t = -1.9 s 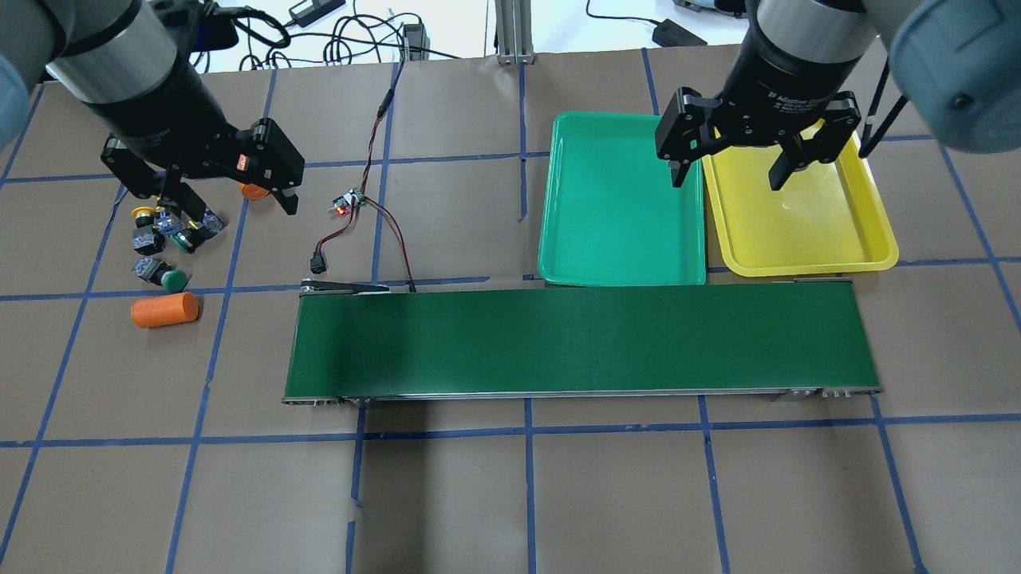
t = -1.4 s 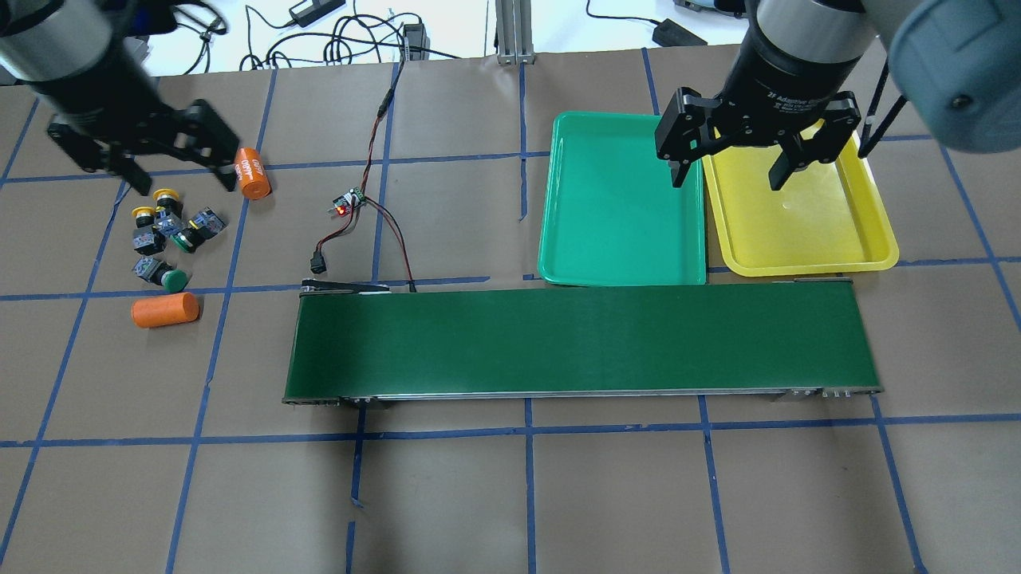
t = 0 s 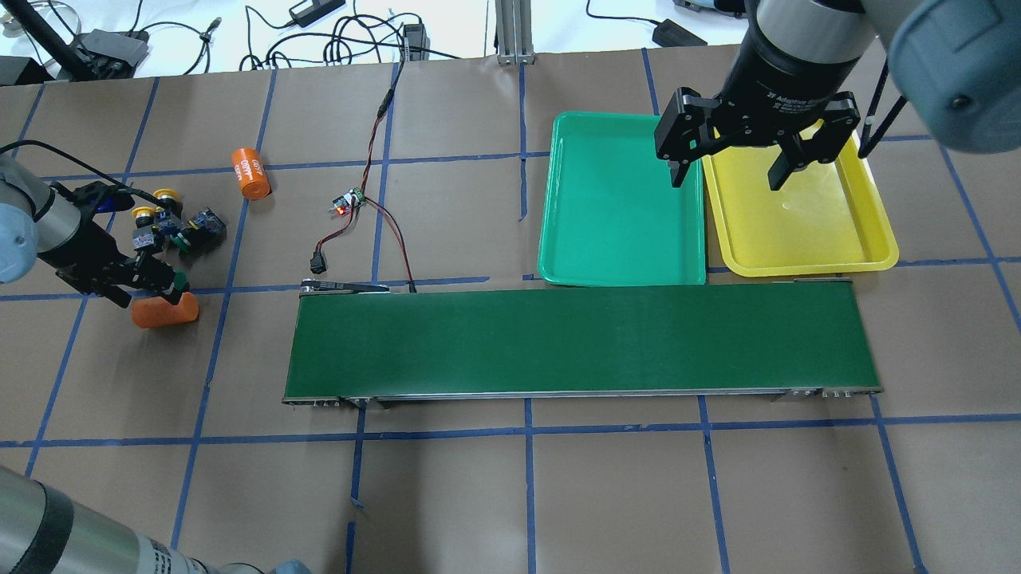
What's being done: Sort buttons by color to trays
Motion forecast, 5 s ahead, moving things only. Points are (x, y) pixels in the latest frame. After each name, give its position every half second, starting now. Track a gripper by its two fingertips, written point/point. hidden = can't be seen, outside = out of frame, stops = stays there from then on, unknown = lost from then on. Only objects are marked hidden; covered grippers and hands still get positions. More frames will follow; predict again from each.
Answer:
plain orange cylinder: (164, 311) (164, 311) (171, 300) (214, 296) (288, 303) (341, 312) (352, 326) (362, 340) (374, 345) (388, 342) (400, 340)
robot's left gripper: (131, 306)/(178, 303) (145, 314)/(189, 310) (150, 300)/(197, 294) (241, 294)/(295, 290) (314, 324)/(370, 324) (285, 288)/(343, 285) (240, 256)/(300, 247) (218, 164)/(272, 160) (219, 141)/(258, 153) (234, 152)/(266, 169) (245, 171)/(273, 191)

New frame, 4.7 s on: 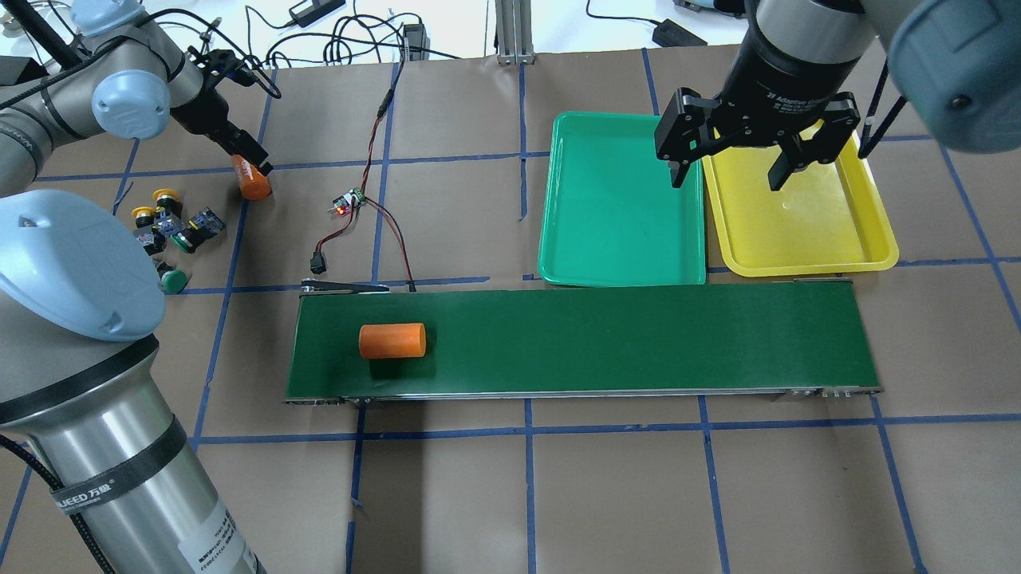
plain orange cylinder: (392, 341) (404, 340) (416, 340) (429, 340) (442, 339) (455, 339) (467, 338) (478, 338) (488, 338) (501, 338) (513, 338)
orange cylinder marked 4680: (250, 175) (242, 188) (236, 194) (230, 196) (237, 193) (249, 187) (265, 195) (298, 247) (331, 300) (346, 323) (356, 334)
robot's left gripper: (236, 156)/(267, 174) (249, 178)/(275, 199) (235, 177)/(266, 194) (210, 187)/(251, 188) (212, 198)/(253, 191) (224, 197)/(249, 191) (259, 204)/(286, 190) (298, 269)/(325, 250) (324, 321)/(349, 297) (331, 352)/(354, 327) (284, 326)/(330, 286)

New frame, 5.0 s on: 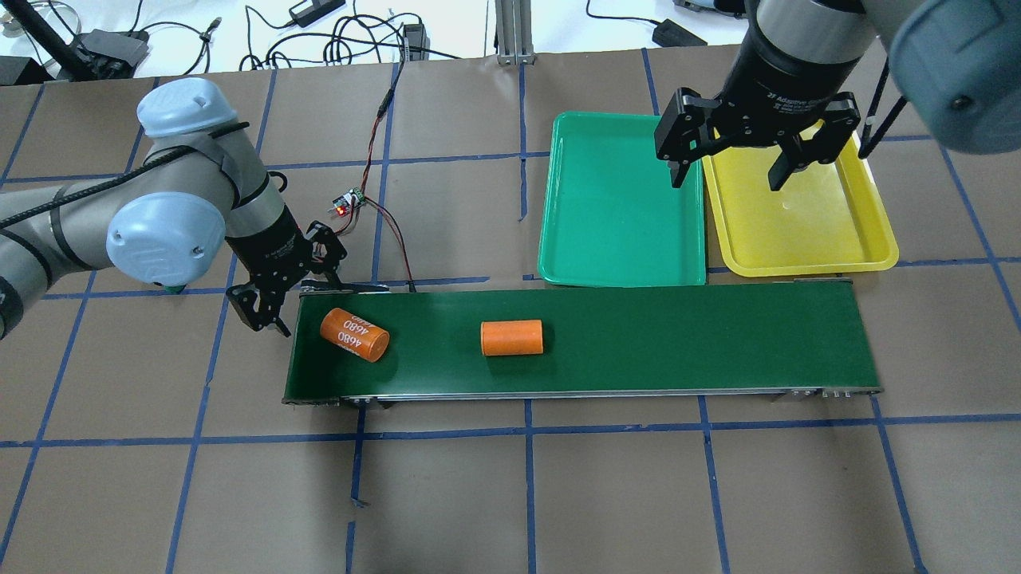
plain orange cylinder: (512, 338) (524, 338) (535, 336) (547, 336) (554, 336) (570, 336) (580, 336) (592, 335) (604, 335) (617, 335) (631, 335)
orange cylinder marked 4680: (354, 335) (372, 326) (385, 322) (395, 322) (403, 322) (418, 322) (428, 323) (437, 326) (445, 331) (456, 333) (470, 332)
green push button: (161, 274) (161, 274) (161, 274) (161, 274) (161, 275) (163, 279) (208, 267) (283, 295) (333, 332) (348, 340) (361, 340)
robot's left gripper: (290, 331)/(334, 292) (183, 264)/(242, 233) (125, 227)/(180, 220) (114, 261)/(164, 257) (134, 280)/(184, 272) (139, 279)/(174, 272) (172, 270)/(205, 259) (270, 302)/(304, 283) (305, 348)/(341, 324) (204, 284)/(264, 259) (132, 238)/(187, 230)

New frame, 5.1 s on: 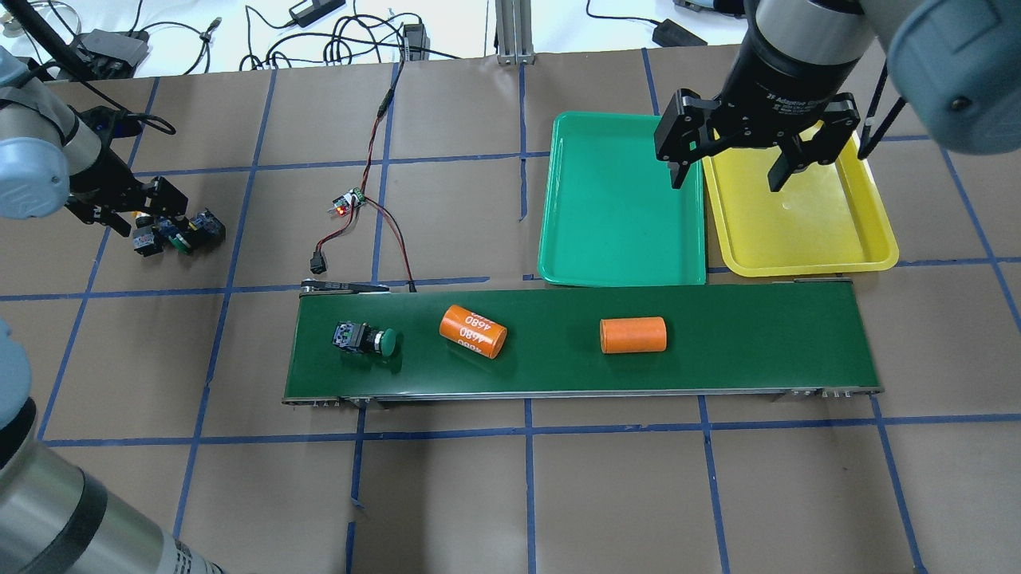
plain orange cylinder: (633, 335) (646, 334) (659, 333) (671, 333) (684, 333) (696, 333) (710, 333) (723, 333) (735, 332) (744, 332) (758, 332)
orange cylinder marked 4680: (472, 332) (484, 332) (497, 333) (509, 333) (521, 333) (534, 333) (546, 332) (559, 332) (570, 332) (578, 332) (592, 332)
green push button: (364, 340) (377, 339) (390, 338) (402, 338) (413, 338) (425, 338) (438, 338) (451, 336) (462, 336) (470, 336) (484, 336)
green push button: (199, 230) (198, 230) (197, 230) (196, 230) (200, 230) (204, 231) (205, 231) (209, 229) (224, 227) (264, 234) (352, 315)
yellow push button: (168, 212) (168, 212) (168, 212) hidden hidden hidden hidden (172, 242) stops
robot's left gripper: (132, 235)/(185, 230) (150, 238)/(198, 240) (160, 238)/(202, 245) (170, 234)/(206, 239) (193, 229)/(232, 235) (189, 216)/(230, 222) (197, 225)/(237, 231) (207, 229)/(236, 233) (220, 224)/(237, 226) (292, 256)/(313, 255) (357, 327)/(380, 325)

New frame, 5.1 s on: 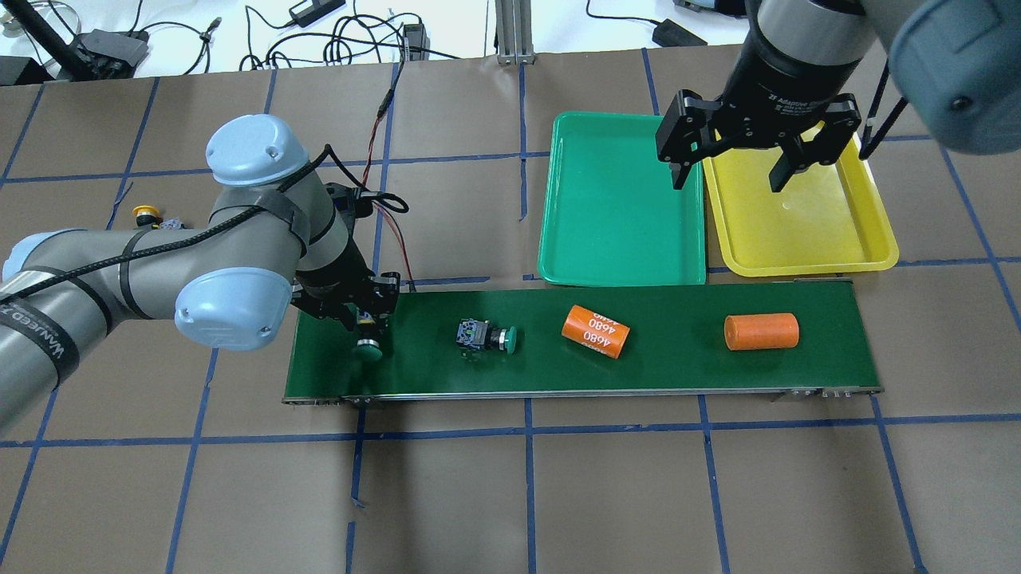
plain orange cylinder: (761, 332) (774, 331) (786, 330) (799, 330) (810, 330) (823, 330) (836, 330) (848, 329) hidden hidden hidden
orange cylinder marked 4680: (595, 332) (607, 332) (619, 332) (631, 332) (643, 332) (655, 332) (668, 331) (679, 330) (691, 330) (702, 330) (714, 330)
green push button: (487, 336) (499, 336) (511, 335) (523, 335) (534, 335) (545, 335) (558, 335) (569, 335) (581, 334) (592, 334) (603, 333)
green push button: (370, 333) (383, 336) (397, 339) (410, 341) (421, 341) (433, 340) (444, 340) (456, 340) (467, 340) (478, 340) (489, 340)
yellow push button: (176, 242) (176, 242) (176, 242) (176, 242) (176, 242) (172, 242) (169, 242) (169, 241) (169, 240) (169, 239) (203, 255)
robot's left gripper: (357, 331)/(384, 328) (272, 255)/(336, 245) (163, 198)/(221, 192) (133, 221)/(185, 214) (144, 246)/(193, 237) (145, 257)/(193, 246) (142, 250)/(181, 239) (139, 251)/(188, 236) (146, 254)/(194, 236) (164, 264)/(198, 250) (167, 251)/(185, 244)
robot's right gripper: (680, 182)/(769, 185) (680, 181)/(769, 185) (679, 181)/(768, 185) (679, 183)/(767, 186) (672, 216)/(757, 220) (691, 281)/(772, 282) (677, 296)/(754, 298) (649, 308)/(722, 295) (663, 329)/(713, 289) (707, 333)/(729, 287) (732, 344)/(738, 290)

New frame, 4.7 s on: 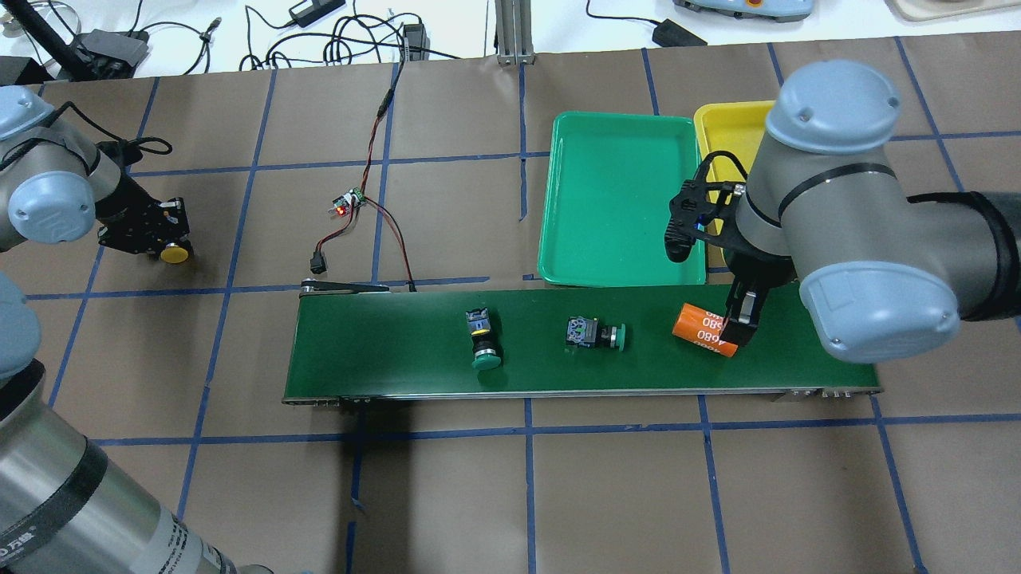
orange cylinder marked 4680: (707, 330) (719, 331) (731, 331) (743, 332) (757, 333) (774, 334) hidden hidden hidden hidden (823, 334)
green push button: (597, 333) (607, 333) (618, 333) (628, 333) (640, 333) (653, 333) (664, 332) (674, 331) (681, 323) (681, 298) (682, 261)
green push button: (482, 340) (493, 340) (504, 340) (515, 340) (525, 338) (538, 338) (549, 338) (559, 338) (570, 338) (582, 338) (594, 338)
yellow push button: (169, 239) (223, 264) (277, 290) (332, 315) (365, 329) (381, 328) (392, 327) (403, 327) (413, 327) (425, 327) (436, 326)
yellow push button: hidden hidden hidden (150, 228) (150, 228) (150, 228) (150, 228) (150, 228) (160, 228) (197, 230) (253, 251)
robot's left gripper: (169, 258)/(190, 250) (172, 247)/(190, 240) (261, 285)/(281, 281) (337, 331)/(359, 331) (339, 326)/(375, 325) (213, 265)/(271, 254) (118, 212)/(171, 211) (113, 229)/(159, 231) (135, 246)/(165, 247) (153, 240)/(174, 239) (243, 273)/(266, 272)
robot's right gripper: (725, 333)/(740, 285) (729, 349)/(732, 292) (718, 359)/(718, 294) (714, 359)/(707, 296) (710, 358)/(705, 298) (708, 355)/(704, 297) (704, 354)/(700, 300) (701, 350)/(699, 308) (701, 343)/(699, 317) (701, 328)/(700, 301) (705, 275)/(704, 250)

